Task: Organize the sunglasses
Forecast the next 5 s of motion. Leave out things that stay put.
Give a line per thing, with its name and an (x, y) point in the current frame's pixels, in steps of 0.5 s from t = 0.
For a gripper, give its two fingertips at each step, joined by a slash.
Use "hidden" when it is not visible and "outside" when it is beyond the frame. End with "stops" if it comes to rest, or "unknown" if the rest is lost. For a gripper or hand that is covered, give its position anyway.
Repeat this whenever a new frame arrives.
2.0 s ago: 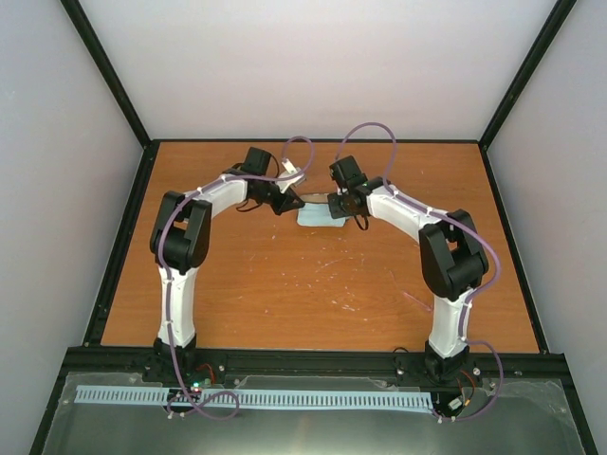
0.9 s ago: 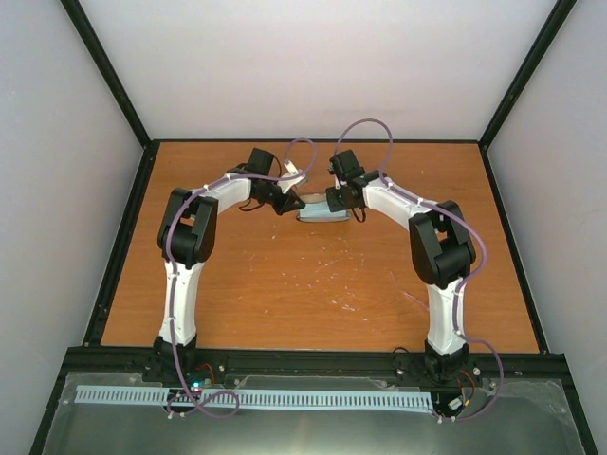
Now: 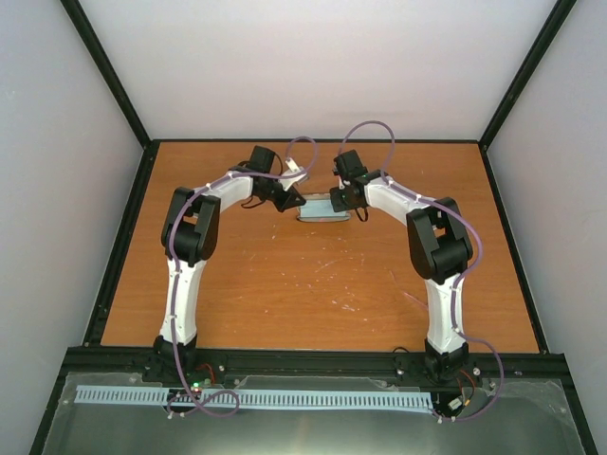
pink translucent sunglasses: (432, 282) (432, 282) (432, 282) (432, 282) (432, 282) (432, 282) (433, 283) (433, 284) (431, 276) (420, 239) (385, 197)
robot's left gripper: (304, 203)/(304, 203) (305, 197)/(305, 198) (303, 195)/(307, 200) (300, 191)/(308, 201) (285, 159)/(296, 171) (273, 156)/(284, 168) (263, 163)/(274, 173) (257, 164)/(268, 173) (257, 164)/(268, 173) (273, 169)/(276, 173) (302, 161)/(301, 164)
robot's right gripper: (343, 201)/(343, 201) (344, 199)/(344, 199) (340, 198)/(347, 197) (344, 191)/(354, 189) (383, 197)/(396, 198) (422, 268)/(434, 274) (441, 285)/(453, 296) (446, 292)/(455, 302) (447, 292)/(451, 297) (435, 253)/(437, 255) (389, 204)/(391, 206)

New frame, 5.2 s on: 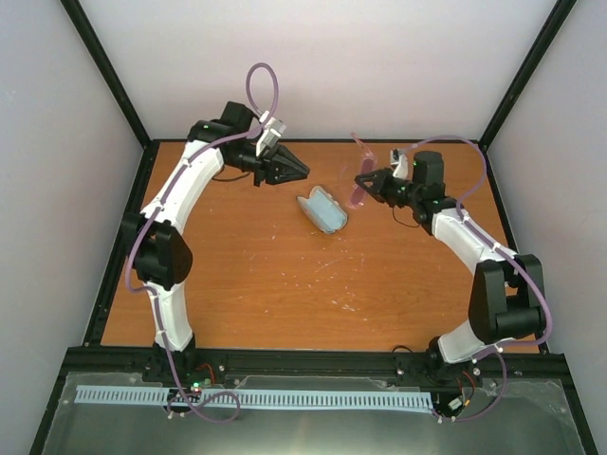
pink translucent sunglasses: (358, 174) (334, 180) (324, 185) (331, 188) (333, 191) (331, 194) (328, 189) (343, 188) (354, 183) stops
robot's left gripper: (309, 173)/(307, 176) (323, 180)/(320, 184) (329, 177)/(328, 182) (325, 173)/(326, 185) (296, 168)/(297, 171) (305, 142)/(306, 145) (324, 171)/(324, 174) (314, 171)/(315, 176) (285, 191)/(285, 192) (283, 204)/(284, 204) (299, 202)/(300, 203)
robot's right gripper: (358, 179)/(359, 180) (331, 184)/(332, 186) (319, 188)/(320, 188) (329, 199)/(331, 200) (332, 195)/(334, 196) (328, 200)/(330, 200) (322, 187)/(324, 188) (330, 187)/(331, 188) (353, 179)/(355, 181) (353, 184)/(355, 185) (354, 186)/(356, 187)

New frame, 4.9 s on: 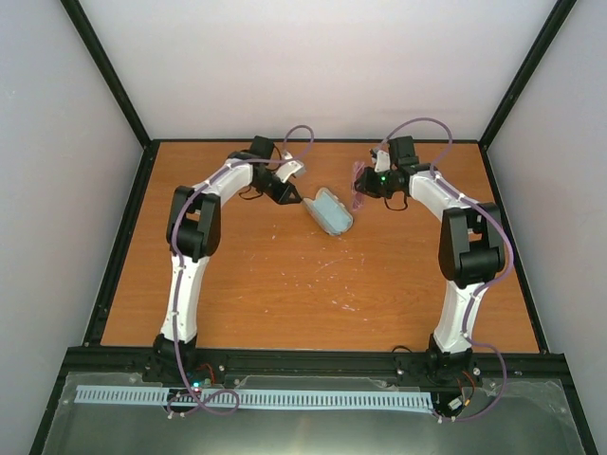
pink translucent sunglasses: (358, 185) (357, 186) (349, 190) (333, 195) (338, 205) (341, 208) (342, 208) (343, 209) (338, 210) (328, 215) (330, 215)
robot's left gripper: (299, 200)/(300, 201) (291, 203)/(293, 205) (301, 215)/(304, 216) (297, 209)/(302, 211) (301, 199)/(305, 201) stops
robot's right gripper: (354, 187)/(356, 187) (353, 186)/(355, 187) (350, 188)/(352, 188) (330, 200)/(332, 199) (333, 207)/(335, 207) (336, 210)/(340, 209) (336, 210)/(344, 209) (339, 210)/(347, 208) (343, 207)/(350, 205) (344, 212)/(350, 210) (328, 190)/(335, 189)

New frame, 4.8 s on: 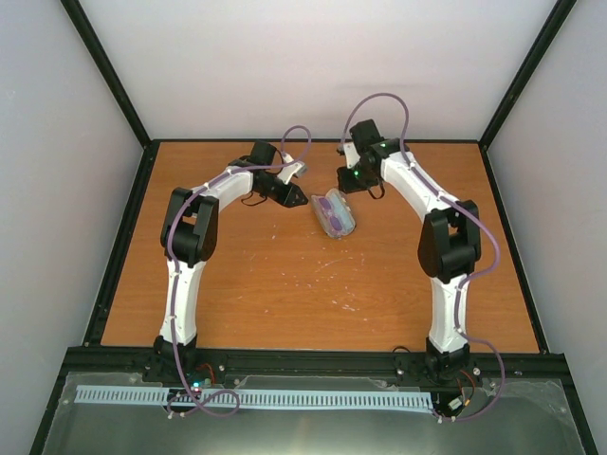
glasses case with light blue lining: (333, 213) (334, 213) (333, 214) (334, 214) (334, 214) (335, 213) (336, 212) (341, 210) (346, 208) stops
light blue cleaning cloth: (335, 213) (336, 213) (335, 214) (336, 214) (336, 214) (336, 214) (337, 213) (342, 211) (348, 208) stops
pink translucent sunglasses: (329, 215) (331, 214) (330, 214) (331, 214) (335, 211) (341, 208) (342, 207) (346, 207) (349, 206) stops
robot's right gripper: (340, 189)/(346, 188) (318, 215)/(324, 213) (326, 215)/(335, 212) (326, 224)/(335, 221) (333, 221)/(337, 219) (345, 216)/(347, 215) (347, 216)/(350, 215) (346, 221)/(355, 218) (354, 214)/(364, 211) (354, 214)/(364, 212) (356, 212)/(368, 210)

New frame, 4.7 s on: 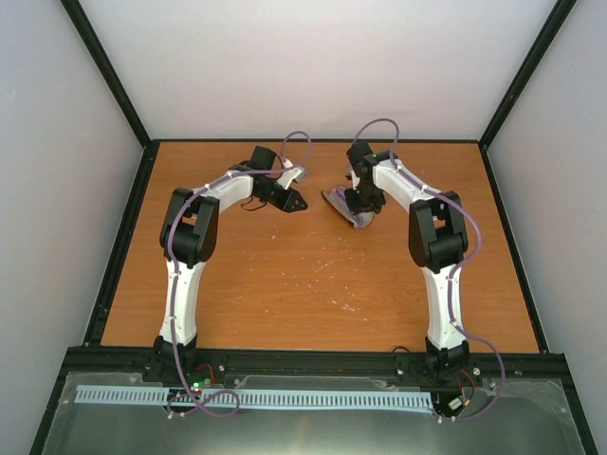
pink translucent sunglasses: (351, 206) (352, 203) (353, 200) (351, 201) (348, 201) (344, 201) (344, 204) (344, 204) (340, 207) (336, 211) (335, 212)
robot's left gripper: (303, 205)/(307, 208) (303, 206)/(307, 208) (303, 205)/(307, 207) (303, 205)/(307, 207) (303, 206)/(307, 208) (303, 205)/(308, 208) (303, 206)/(307, 208) (303, 206)/(307, 208) (303, 206)/(307, 208) (303, 207)/(307, 209) (310, 216)/(312, 217)
robot's right gripper: (354, 213)/(365, 211) (356, 212)/(369, 209) (361, 205)/(374, 203) (359, 208)/(360, 208) (353, 206)/(353, 206) (349, 208)/(349, 208) (350, 210)/(352, 210) (349, 209)/(355, 209) (349, 208)/(357, 208) (350, 195)/(355, 195) (358, 190)/(358, 190)

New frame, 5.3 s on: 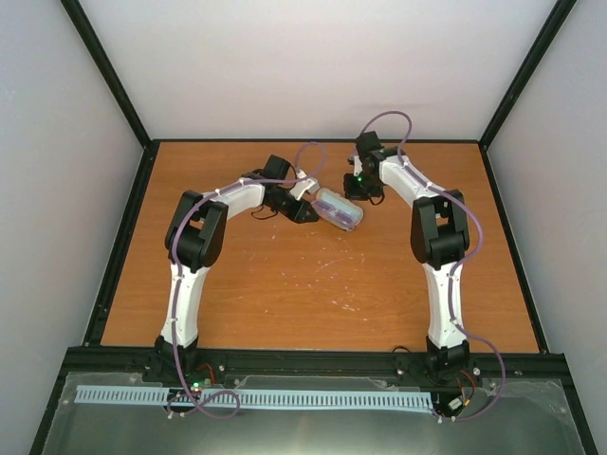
robot's right gripper: (350, 198)/(350, 198) (349, 212)/(349, 212) (344, 215)/(344, 215) (349, 206)/(349, 206) (349, 217)/(349, 217) (346, 220)/(346, 220) (345, 220)/(346, 220) (347, 220)/(347, 220) (346, 207)/(346, 207) (338, 212)/(339, 212) (335, 214)/(335, 214)

